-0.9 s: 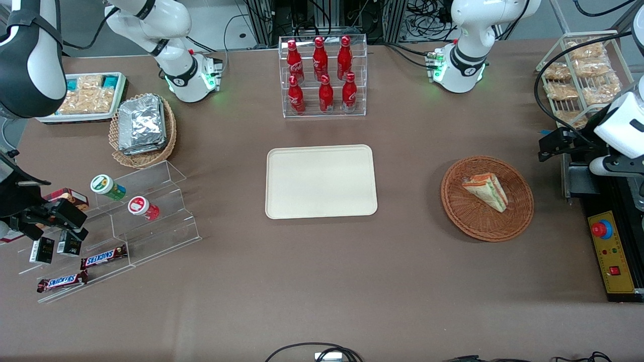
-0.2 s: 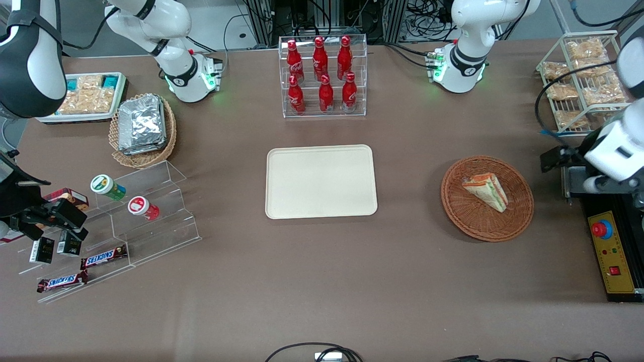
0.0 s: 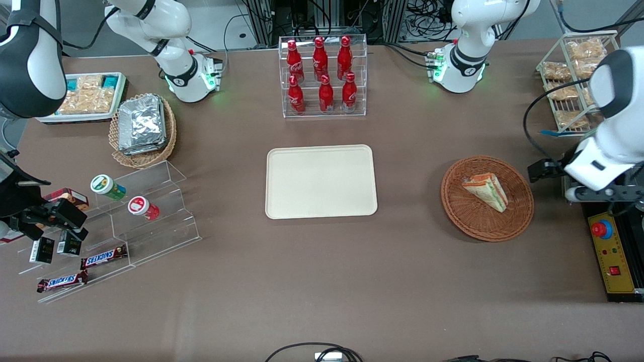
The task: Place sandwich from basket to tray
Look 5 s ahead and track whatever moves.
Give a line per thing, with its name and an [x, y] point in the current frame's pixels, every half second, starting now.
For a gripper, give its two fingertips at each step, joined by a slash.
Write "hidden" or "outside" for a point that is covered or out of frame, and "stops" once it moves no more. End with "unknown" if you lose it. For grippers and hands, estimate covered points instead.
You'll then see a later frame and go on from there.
wrapped triangular sandwich: [486, 191] [486, 191] [486, 191] [486, 191] [486, 191] [486, 191] [486, 191] [497, 189] [480, 188] [442, 189] [404, 188]
gripper: [532, 180]/[569, 178] [507, 183]/[537, 175] [497, 184]/[522, 172] [490, 189]/[511, 174] [485, 192]/[504, 176] [482, 193]/[496, 180] [484, 191]/[490, 184] [500, 183]/[505, 180] [483, 185]/[489, 182] [439, 180]/[445, 178] [405, 178]/[411, 178]

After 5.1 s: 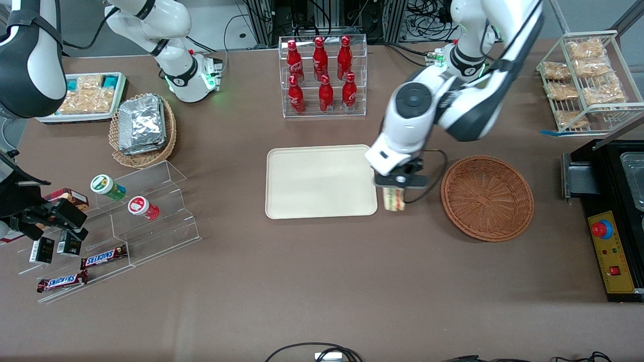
wrapped triangular sandwich: [393, 188] [363, 181] [354, 178] [349, 174] [348, 173] [348, 173] hidden [348, 173] stops
gripper: [390, 177]/[396, 177] [360, 170]/[366, 171] [350, 171]/[355, 171] [348, 168]/[353, 168] [341, 167]/[361, 169] [334, 178]/[360, 178] [341, 190]/[371, 186] [392, 211]/[423, 199] [423, 207]/[455, 193] [483, 195]/[520, 185] [548, 157]/[591, 155]

